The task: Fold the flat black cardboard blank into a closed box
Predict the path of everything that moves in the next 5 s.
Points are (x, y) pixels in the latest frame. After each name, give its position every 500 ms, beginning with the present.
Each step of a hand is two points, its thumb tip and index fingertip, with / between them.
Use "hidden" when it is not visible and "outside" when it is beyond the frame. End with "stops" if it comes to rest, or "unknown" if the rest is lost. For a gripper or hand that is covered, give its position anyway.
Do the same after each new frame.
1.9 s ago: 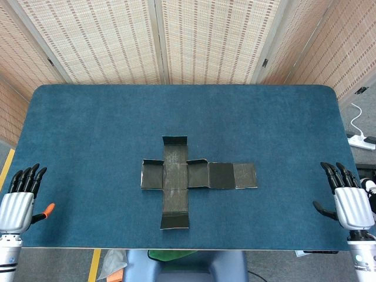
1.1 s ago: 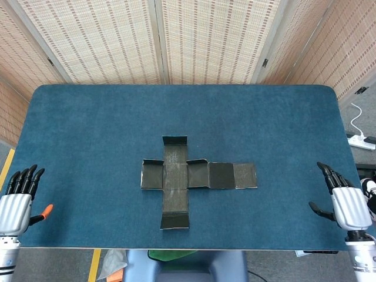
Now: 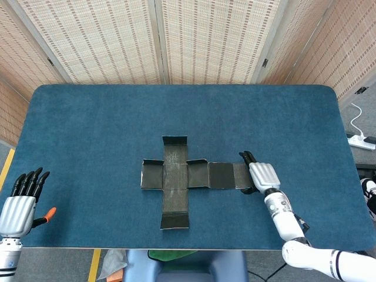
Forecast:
black cardboard box blank: (188, 179) (188, 179) (188, 179) (187, 179) (182, 182) (178, 183) (176, 182) (177, 185) (174, 186) (172, 184) (168, 182)
left robot hand: (55, 208)/(49, 172) (55, 210)/(49, 174) (54, 211)/(48, 175) (60, 207)/(55, 171) (89, 186)/(93, 162) (116, 182)/(124, 150) (130, 185)/(139, 152) (145, 187)/(149, 152) (148, 196)/(156, 160) (150, 204)/(156, 169) (152, 208)/(155, 176)
right robot hand: (241, 190)/(240, 153) (226, 192)/(222, 157) (220, 193)/(215, 159) (218, 190)/(214, 160) (214, 190)/(207, 162) (210, 190)/(202, 161) (208, 190)/(200, 160) (198, 186)/(187, 161) (182, 185)/(171, 164) (168, 185)/(158, 167) (161, 187)/(150, 170)

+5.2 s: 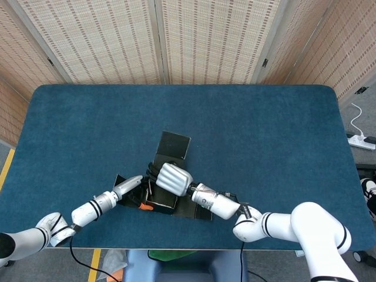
black cardboard box blank: (166, 182) (158, 175) (149, 160) (147, 154) (147, 155) (145, 158) (150, 164) (157, 173) (159, 175) stops
left robot hand: (153, 209)/(154, 178) (147, 203)/(143, 182) (140, 187)/(135, 169) (139, 181)/(134, 164) (142, 182)/(136, 164) (144, 191)/(138, 171) (147, 199)/(142, 178) (151, 205)/(147, 184) (152, 209)/(149, 187) (153, 210)/(150, 189) (154, 212)/(151, 190)
right robot hand: (160, 188)/(147, 172) (171, 184)/(156, 163) (215, 171)/(208, 141) (221, 170)/(216, 130) (199, 172)/(189, 126) (178, 176)/(164, 140) (172, 184)/(151, 160) (171, 195)/(149, 178) (169, 199)/(147, 186) (170, 201)/(151, 190) (172, 203)/(152, 194)

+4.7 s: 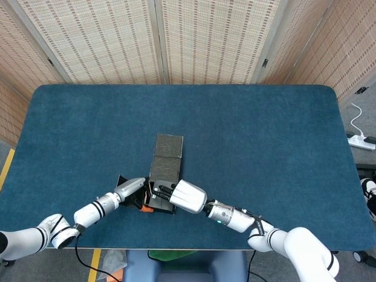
left robot hand: (153, 211)/(150, 189) (154, 212)/(151, 191) (154, 214)/(152, 192) (154, 215)/(152, 193) (154, 217)/(152, 194) (154, 218)/(153, 195) (153, 219)/(153, 196) (154, 218)/(154, 193) (154, 217)/(154, 189) (154, 215)/(158, 181) (152, 213)/(159, 177)
right robot hand: (170, 202)/(152, 192) (173, 204)/(153, 196) (171, 206)/(152, 198) (172, 206)/(152, 197) (173, 208)/(158, 200) (173, 210)/(160, 203) (173, 212)/(161, 207) (173, 214)/(162, 208) (172, 214)/(163, 208) (176, 212)/(165, 205) (181, 206)/(162, 193)

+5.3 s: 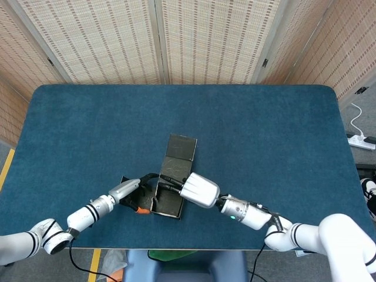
black cardboard box blank: (167, 179) (167, 179) (167, 179) (167, 178) (165, 176) (160, 172) (162, 171) (163, 170) (162, 165) (161, 158) (169, 145)
left robot hand: (150, 211)/(160, 176) (141, 203)/(146, 163) (140, 200)/(143, 159) (139, 200)/(142, 160) (137, 202)/(141, 162) (136, 202)/(140, 163) (135, 200)/(138, 160) (133, 200)/(136, 160) (133, 199)/(136, 159) (132, 198)/(134, 159) (124, 186)/(122, 157)
right robot hand: (184, 201)/(159, 185) (202, 212)/(190, 176) (189, 221)/(191, 183) (179, 219)/(189, 182) (177, 216)/(187, 178) (178, 206)/(185, 167) (173, 214)/(183, 176) (169, 215)/(182, 180) (167, 208)/(181, 176) (170, 199)/(180, 169) (178, 184)/(191, 156)

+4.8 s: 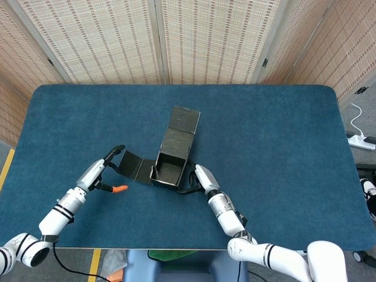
black cardboard box blank: (167, 151) (173, 136) (169, 141) (172, 157) (168, 163) (175, 150) (182, 135) (172, 143) (166, 153) (163, 160) (160, 165)
left robot hand: (128, 187)/(125, 146) (119, 184)/(117, 173) (135, 204)/(140, 189) (125, 173)/(128, 156) (128, 173)/(133, 155) (123, 175)/(128, 150) (122, 173)/(119, 149) (133, 178)/(129, 136) (125, 176)/(130, 132) (133, 175)/(134, 136) (139, 182)/(146, 148)
right robot hand: (177, 192)/(187, 162) (179, 172)/(196, 147) (181, 177)/(196, 152) (183, 194)/(194, 166) (180, 200)/(190, 171) (186, 186)/(199, 160) (196, 174)/(210, 149) (184, 181)/(199, 157) (178, 190)/(191, 164) (172, 200)/(183, 171) (170, 205)/(179, 175)

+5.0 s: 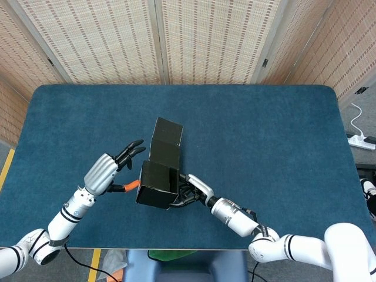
left robot hand: (139, 182)/(146, 148) (143, 188)/(152, 174) (144, 191)/(155, 181) (143, 195)/(153, 187) (142, 196)/(151, 189) (141, 191)/(156, 177) (139, 191)/(149, 167) (137, 191)/(140, 154) (133, 195)/(136, 157) (133, 203)/(139, 170) (145, 202)/(149, 170)
right robot hand: (170, 205)/(179, 175) (169, 207)/(176, 176) (168, 206)/(176, 176) (168, 207)/(174, 177) (169, 208)/(173, 176) (169, 203)/(175, 171) (174, 202)/(177, 170) (175, 214)/(176, 177) (185, 211)/(183, 172) (201, 199)/(197, 159) (206, 195)/(202, 156)

